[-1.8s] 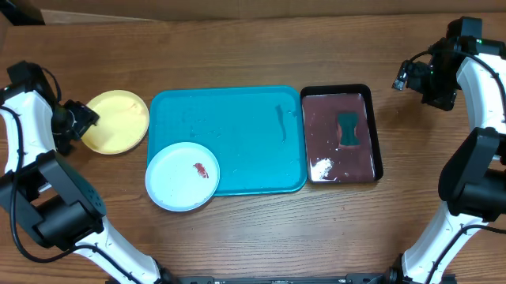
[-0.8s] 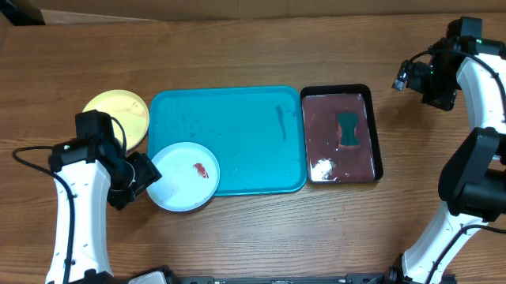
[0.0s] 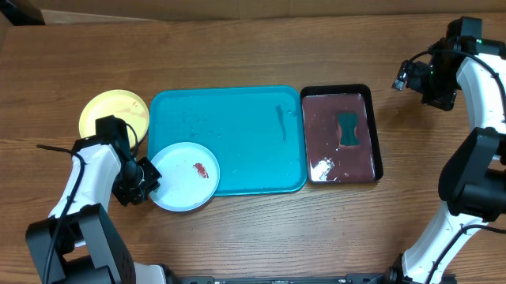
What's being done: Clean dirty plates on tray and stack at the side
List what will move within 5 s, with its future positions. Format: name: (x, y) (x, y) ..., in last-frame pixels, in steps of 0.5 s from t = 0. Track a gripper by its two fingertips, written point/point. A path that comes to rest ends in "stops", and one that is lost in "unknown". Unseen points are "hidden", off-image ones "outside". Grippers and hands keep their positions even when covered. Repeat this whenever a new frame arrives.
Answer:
light blue plate: (183, 177) (195, 161) (229, 141) (239, 135) (238, 136) stops
robot's left gripper: (148, 198)/(155, 192) (167, 181)/(167, 181) (199, 156)/(200, 156) (207, 151)/(208, 150) (201, 154)/(211, 148) (199, 152)/(205, 149) stops
robot's right gripper: (393, 88)/(427, 102) (393, 88)/(427, 102) (393, 88)/(427, 102) (393, 88)/(427, 102) (393, 88)/(427, 102) (393, 88)/(427, 102) (393, 88)/(427, 102) (392, 88)/(426, 102) (366, 102)/(384, 116) (342, 132)/(369, 133) (344, 147)/(346, 147)

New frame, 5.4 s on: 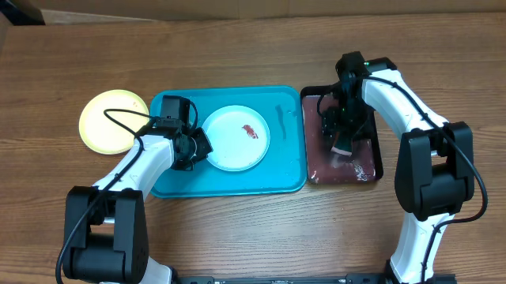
robot's right gripper: (327, 139)/(353, 140) (340, 137)/(353, 138) (329, 134)/(352, 136) (330, 125)/(355, 127) (331, 121)/(359, 121) (339, 127)/(343, 127) (329, 132)/(350, 132) (334, 133)/(349, 133) (338, 138)/(348, 137) stops

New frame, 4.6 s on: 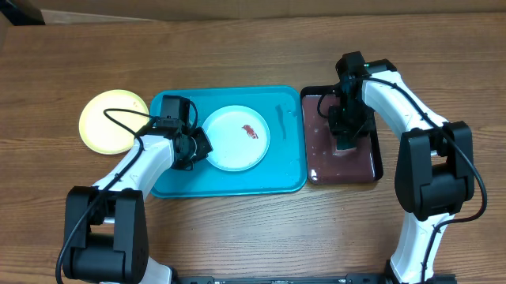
green sponge: (345, 135) (345, 135) (345, 136) (343, 138) (350, 115) (351, 96) (355, 86) (345, 103) (338, 114) (338, 117) (339, 121)
robot's right gripper: (336, 137)/(349, 137) (337, 137)/(348, 137) (335, 138)/(347, 138) (342, 141)/(342, 141) (349, 115)/(350, 115) (351, 96)/(351, 96) (357, 92)/(357, 92) (351, 100)/(351, 100) (340, 127)/(340, 127) (343, 121)/(343, 121) (345, 125)/(345, 125)

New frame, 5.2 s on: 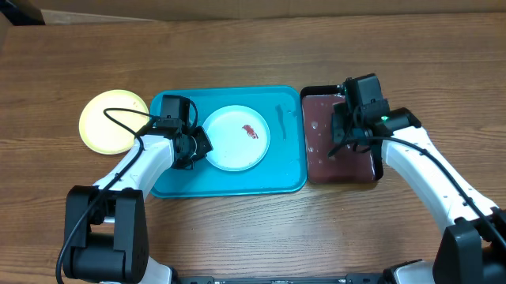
green sponge: (339, 123) (339, 133) (338, 128) (331, 124) (287, 121) (248, 118) hidden hidden hidden hidden hidden
robot's right gripper: (344, 126)/(345, 126) (349, 130)/(349, 130) (342, 128)/(343, 128) (339, 112)/(339, 112) (306, 72)/(306, 72) (253, 118)/(253, 117) (250, 116)/(250, 115) (252, 121)/(253, 121) (258, 109)/(258, 109) (259, 123)/(259, 123) (254, 131)/(254, 131)

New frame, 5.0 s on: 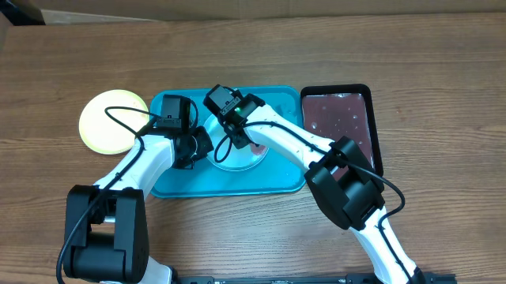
green sponge: hidden hidden (235, 144) (235, 122) (249, 119) (250, 130) (237, 130) (266, 116) (311, 113) (337, 120) (336, 128)
robot's right gripper: (254, 131)/(254, 131) (253, 134)/(254, 134) (244, 142)/(244, 142) (233, 117)/(233, 117) (249, 128)/(250, 127) (255, 134)/(255, 134) (233, 151)/(233, 151) (262, 118)/(262, 118) (332, 108)/(333, 108) (335, 124)/(342, 124) (332, 116)/(354, 118)

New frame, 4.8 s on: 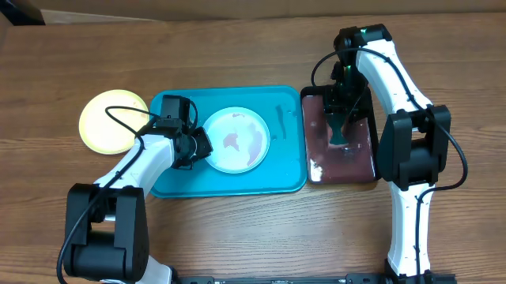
light blue plate: (236, 140) (236, 140) (235, 141) (234, 143) (230, 108) (253, 90) (306, 94) (345, 93) (362, 91) (371, 97) (368, 110)
robot's left gripper: (199, 153)/(206, 149) (200, 153)/(205, 150) (200, 152)/(205, 150) (201, 155)/(201, 155) (194, 113)/(195, 113) (220, 89)/(220, 89) (276, 85)/(276, 85) (311, 84)/(311, 84) (340, 84)/(340, 84) (356, 84)/(356, 84) (352, 90)/(353, 90)
robot's right gripper: (328, 123)/(350, 123) (353, 107)/(375, 111) (381, 95)/(414, 109) (383, 79)/(415, 93) stops

